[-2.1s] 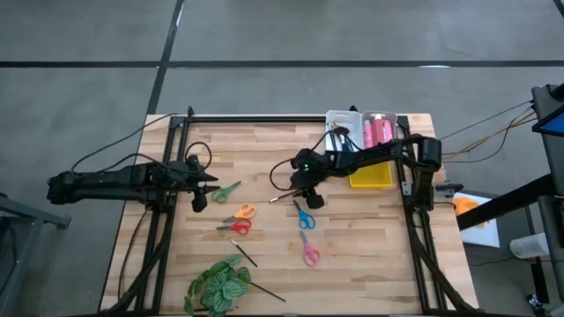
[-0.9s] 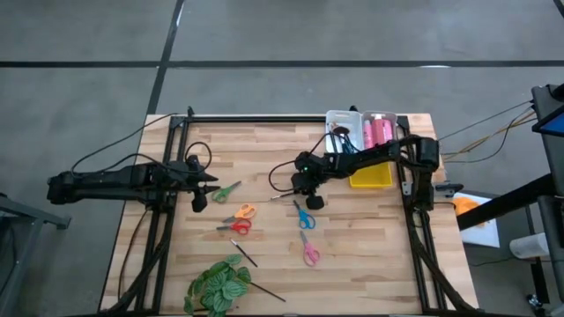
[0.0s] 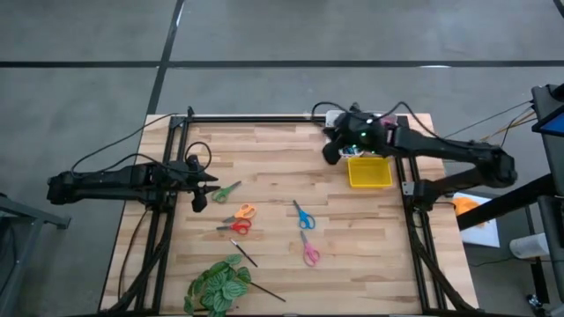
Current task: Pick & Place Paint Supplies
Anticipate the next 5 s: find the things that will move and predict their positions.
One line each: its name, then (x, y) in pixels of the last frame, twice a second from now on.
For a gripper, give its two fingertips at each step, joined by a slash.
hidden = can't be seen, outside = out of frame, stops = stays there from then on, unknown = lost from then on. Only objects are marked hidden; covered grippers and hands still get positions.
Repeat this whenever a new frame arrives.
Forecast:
black paintbrush with silver ferrule: (326, 129) (337, 129) (341, 131) (341, 133) stops
robot's right gripper: (322, 132)/(322, 132) (349, 121)/(349, 120) (348, 138)/(348, 138) (344, 140)/(345, 140) (342, 140)/(348, 139) (339, 127)/(343, 125) (335, 143)/(336, 137) (340, 153)/(341, 147) stops

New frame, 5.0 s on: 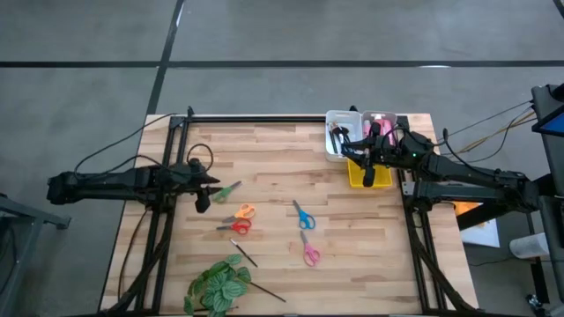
robot's left gripper: (220, 181)/(222, 188) (229, 183)/(230, 187) (218, 193)/(216, 200) (212, 236)/(209, 247) (207, 274)/(205, 286) (192, 310)/outside (199, 315)/outside (206, 314)/outside (209, 310)/outside (209, 304)/(208, 313) (208, 306)/(208, 307)

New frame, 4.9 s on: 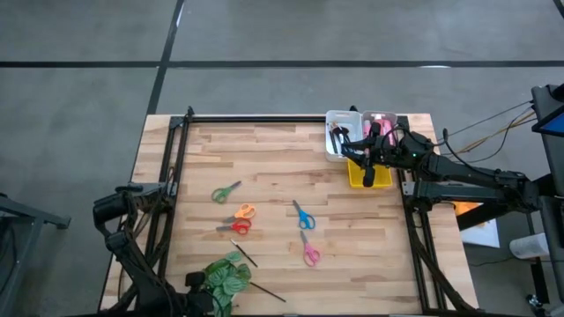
black paintbrush with silver ferrule: (216, 309) (216, 308) (213, 311) hidden (218, 304) (252, 250) (279, 196) (292, 162) (297, 172) (299, 180) (300, 185)
robot's left gripper: (208, 306)/(208, 307) (206, 308)/(206, 309) (205, 312)/(205, 312) outside (211, 305)/(211, 305) (246, 250)/(246, 250) (272, 201)/(272, 201) (284, 163)/(284, 163) (296, 172)/(296, 172) (296, 186)/(296, 186) (294, 188)/(294, 188)

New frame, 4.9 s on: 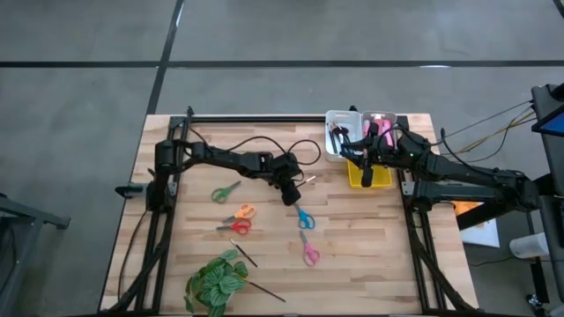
robot's left gripper: (295, 187)/(295, 187) (293, 189)/(294, 190) (295, 186)/(296, 189) (296, 163)/(298, 168) (273, 147)/(274, 153) (237, 149)/(239, 155) (228, 154)/(229, 160) (228, 154)/(229, 161) (228, 155)/(229, 161) (229, 159)/(230, 165) (226, 172)/(227, 177)

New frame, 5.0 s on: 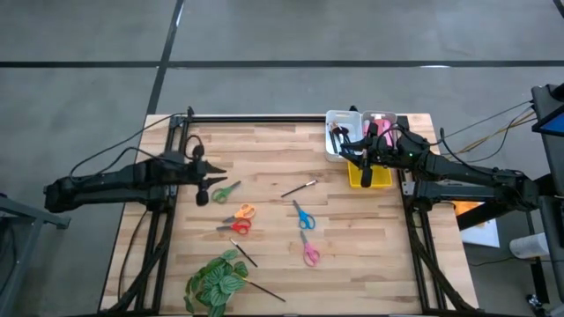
black paintbrush with silver ferrule: (299, 188) (299, 188) (299, 188) (299, 188) (299, 188) (299, 188) (299, 188) (299, 188) (301, 175) (314, 139) (340, 125)
robot's left gripper: (226, 172)/(227, 177) (225, 175)/(226, 180) (225, 175)/(225, 180) (225, 176)/(225, 182) (224, 184)/(224, 189) stops
robot's right gripper: (339, 152)/(340, 146) (338, 155)/(339, 149) (318, 166)/(317, 160) (305, 177)/(304, 172) (306, 186)/(304, 181) (308, 187)/(306, 182) (308, 186)/(308, 185) (308, 186)/(308, 186) (306, 178)/(306, 178) (316, 144)/(316, 144) (345, 128)/(346, 128)

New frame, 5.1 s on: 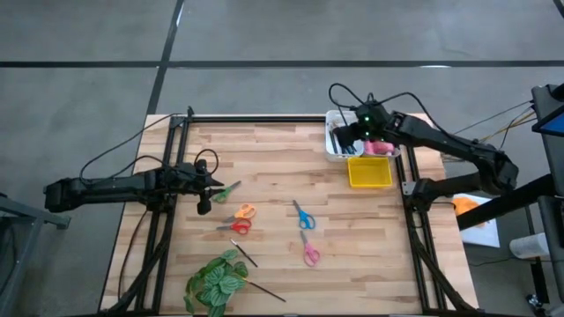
black paintbrush with silver ferrule: (345, 122) (344, 130) (341, 134) (340, 135) (340, 136) hidden hidden hidden hidden hidden hidden
robot's right gripper: (347, 129)/(347, 129) (348, 138)/(348, 138) (340, 143)/(341, 143) (340, 143)/(342, 142) (338, 143)/(343, 142) (335, 132)/(338, 130) (327, 137)/(328, 133) (315, 144)/(315, 139) stops

